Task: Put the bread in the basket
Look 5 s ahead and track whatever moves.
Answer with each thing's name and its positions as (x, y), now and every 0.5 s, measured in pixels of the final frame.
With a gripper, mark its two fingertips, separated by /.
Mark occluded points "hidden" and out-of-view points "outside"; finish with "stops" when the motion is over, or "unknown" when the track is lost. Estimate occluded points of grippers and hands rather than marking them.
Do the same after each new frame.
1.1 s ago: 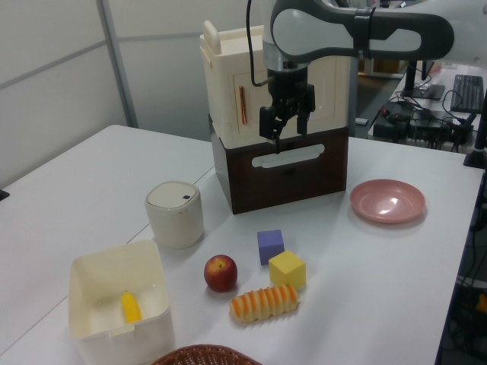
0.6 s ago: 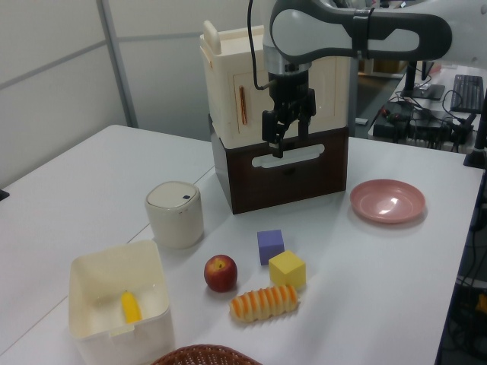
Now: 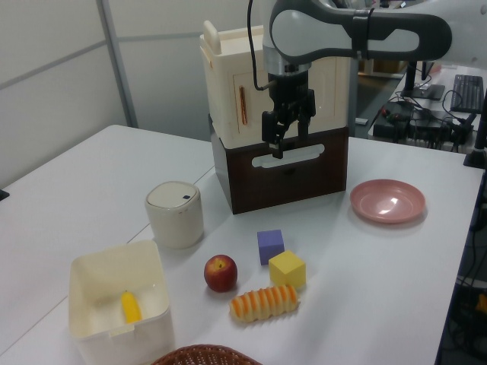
striped bread roll: (264, 303) (264, 303) (264, 303) (264, 303) (264, 303) (264, 303) (264, 302) (264, 300) (250, 294) (227, 327) hidden
gripper: (303, 139)/(279, 157) (303, 142)/(280, 159) (276, 173)/(255, 195) (247, 220)/(233, 246) (240, 265)/(239, 294) (240, 287)/(240, 315) (247, 296)/(248, 322) (246, 302)/(247, 310) (233, 289)/(232, 298) (202, 321)/(200, 336) outside

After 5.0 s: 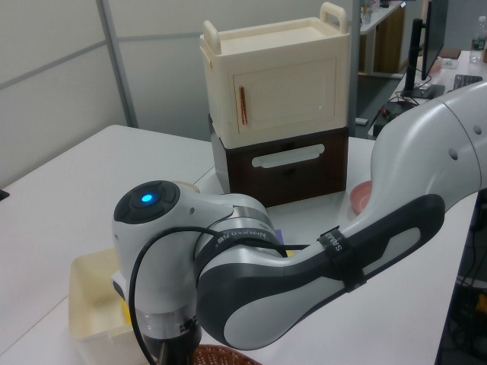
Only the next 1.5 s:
gripper: outside (188, 332)/outside (235, 213)/(215, 242) (295, 151)/(274, 173)

